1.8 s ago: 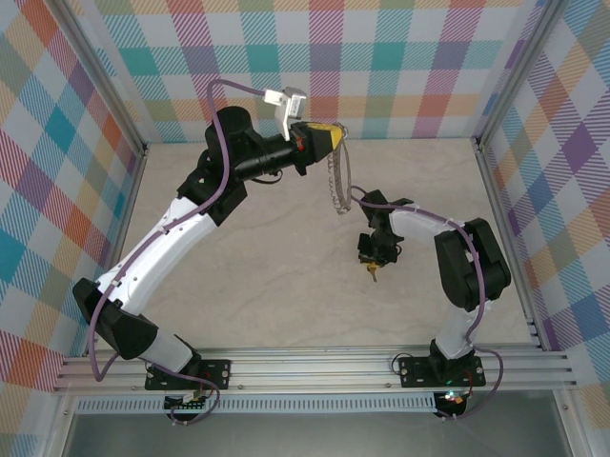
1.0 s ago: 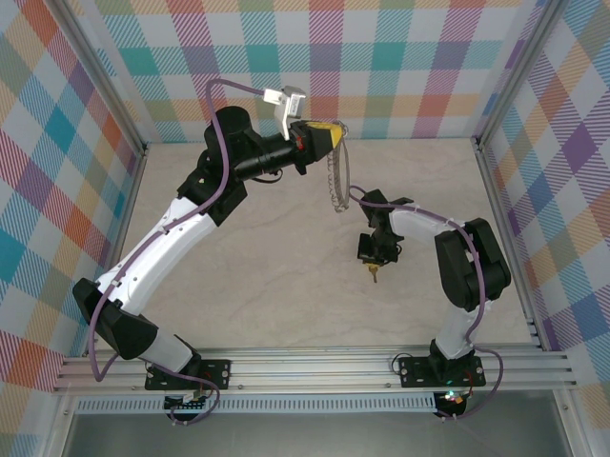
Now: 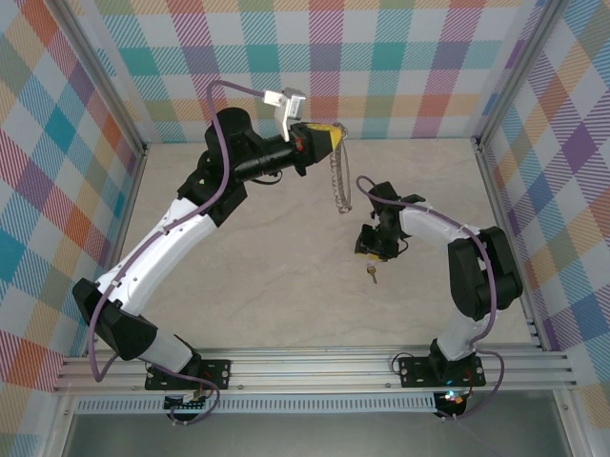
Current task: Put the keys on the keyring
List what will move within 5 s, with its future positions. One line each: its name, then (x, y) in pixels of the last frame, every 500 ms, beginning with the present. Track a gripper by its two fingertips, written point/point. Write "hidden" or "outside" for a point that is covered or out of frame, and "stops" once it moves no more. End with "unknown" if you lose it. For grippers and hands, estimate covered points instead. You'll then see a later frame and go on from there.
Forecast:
small key: (373, 274) (373, 274) (373, 274) (377, 271) (376, 270) (367, 259) (358, 259) (360, 262) stops
robot's right gripper: (360, 254)/(370, 257) (363, 262)/(375, 264) (365, 267)/(376, 267) (368, 267)/(372, 267) (369, 264)/(369, 264) (364, 254)/(364, 254) (358, 257)/(358, 257) (358, 261)/(358, 261) (358, 257)/(365, 263) (367, 255)/(376, 261) (362, 260)/(371, 266)

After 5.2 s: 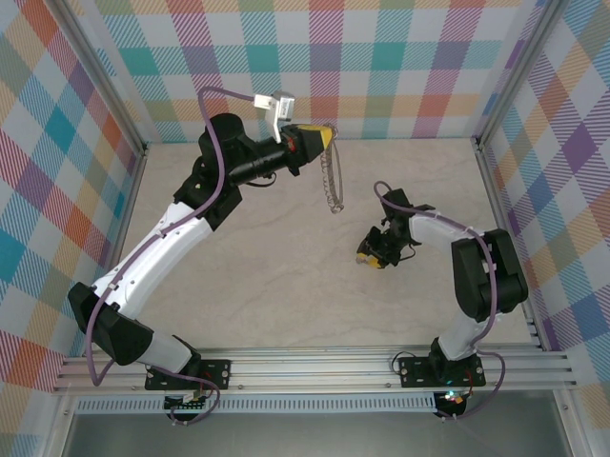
small key: (364, 262) (364, 262) (364, 262) (364, 262) (364, 258) (361, 204) (361, 157) (362, 135) (360, 132) (353, 130) (343, 128)
robot's left gripper: (329, 131)/(329, 131) (327, 129)/(327, 129) (323, 127)/(323, 127) (322, 126)/(322, 126) (320, 124)/(320, 124) (321, 124)/(321, 125) (326, 119)/(326, 119) (331, 122)/(331, 122) (331, 119)/(331, 119) (334, 119)/(334, 119) (337, 120)/(337, 120)
robot's right gripper: (360, 256)/(368, 262) (359, 257)/(366, 262) (357, 255)/(363, 260) (357, 256)/(361, 259) (359, 258)/(359, 258) (361, 199)/(361, 199) (362, 139)/(362, 140) (369, 120)/(369, 120) (367, 117)/(367, 117) (358, 115)/(358, 115) (348, 115)/(348, 115)

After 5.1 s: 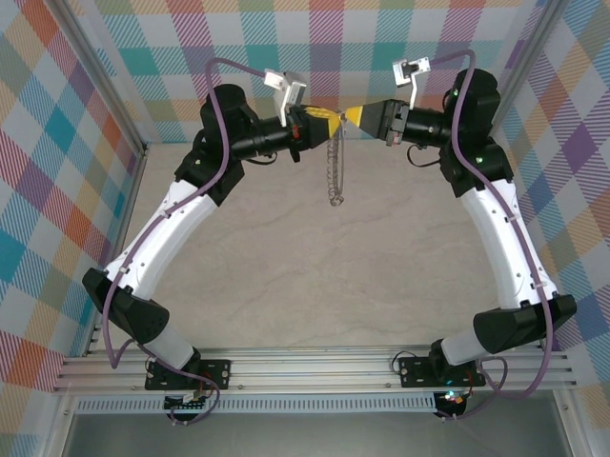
robot's right gripper: (347, 114)/(347, 114) (345, 117)/(345, 117) (347, 122)/(347, 122) (349, 123)/(349, 123) (349, 121)/(349, 121) (358, 101)/(358, 101) (345, 107)/(345, 107) (341, 109)/(341, 109) (343, 109)/(343, 109) (346, 117)/(346, 117) (341, 121)/(341, 121)

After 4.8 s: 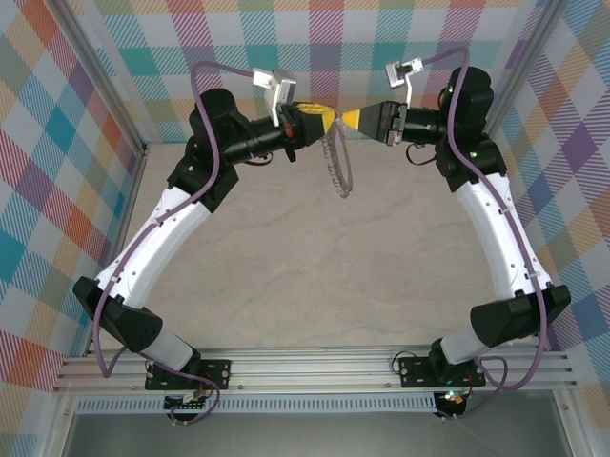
large metal keyring with small rings: (337, 154) (334, 151) (332, 148) (335, 146) (331, 148) (328, 148) (328, 147) (328, 148) (327, 151) (326, 157) (326, 165)
small key: (339, 129) (339, 125) (340, 118) (339, 117) (339, 120) (336, 121) (335, 119) (335, 120) (334, 125) (335, 134) (336, 144)
robot's left gripper: (333, 113)/(333, 113) (333, 110)/(333, 110) (331, 103)/(331, 103) (332, 101)/(332, 101) (332, 106)/(332, 106) (327, 103)/(327, 103) (327, 102)/(327, 102) (327, 101)/(327, 101) (327, 101)/(327, 101) (309, 103)/(323, 109) (304, 99)/(314, 103)
robot's right gripper: (343, 119)/(343, 119) (341, 120)/(341, 120) (359, 105)/(360, 105) (353, 90)/(353, 91) (338, 102)/(338, 103) (338, 111)/(338, 112) (336, 104)/(336, 105) (333, 103)/(333, 104) (333, 105)/(333, 105) (339, 121)/(339, 121) (336, 130)/(336, 130)

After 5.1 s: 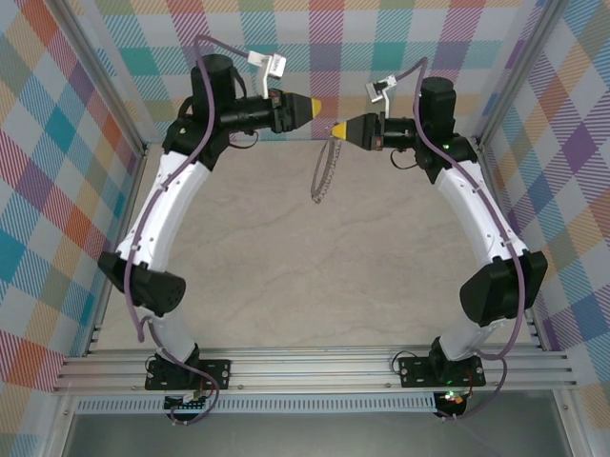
robot's left gripper: (310, 102)/(319, 105) (325, 120)/(329, 119) (327, 122)/(330, 121) (328, 125)/(331, 124) (326, 130)/(330, 128) (327, 131)/(331, 129) (335, 129)/(337, 129) (333, 128)/(337, 127) (321, 114)/(325, 113) (327, 119)/(330, 118) (328, 122)/(332, 120)

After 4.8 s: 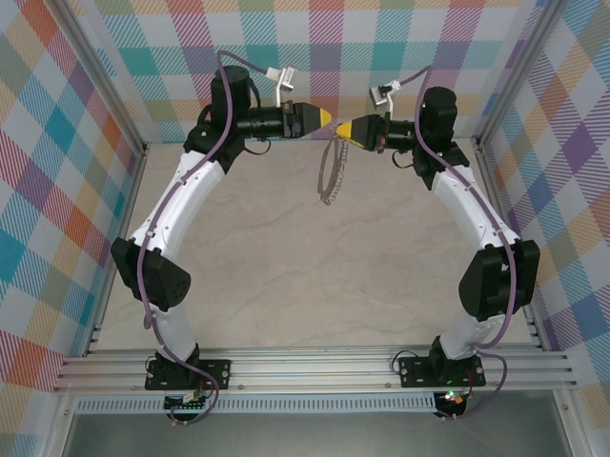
large metal keyring with small rings: (333, 167) (333, 166) (333, 167) (333, 168) (334, 165) (335, 155) (336, 146) (336, 141) stops
small key: (342, 149) (340, 147) (341, 147) (342, 147) (343, 142) (345, 132) (347, 121) (350, 113) (351, 109) (349, 113) (347, 113)
robot's left gripper: (327, 119)/(331, 118) (330, 125)/(334, 123) (331, 126)/(335, 125) (335, 128)/(337, 128) (340, 122)/(340, 122) (340, 113)/(341, 113) (341, 102)/(341, 102) stops
robot's right gripper: (339, 131)/(339, 131) (339, 131)/(339, 131) (339, 130)/(339, 130) (339, 129)/(339, 129) (344, 126)/(344, 129) (362, 121)/(365, 125) (353, 126)/(359, 130) (344, 120)/(350, 123) (343, 124)/(351, 126) (345, 126)/(355, 127) (342, 121)/(348, 121)

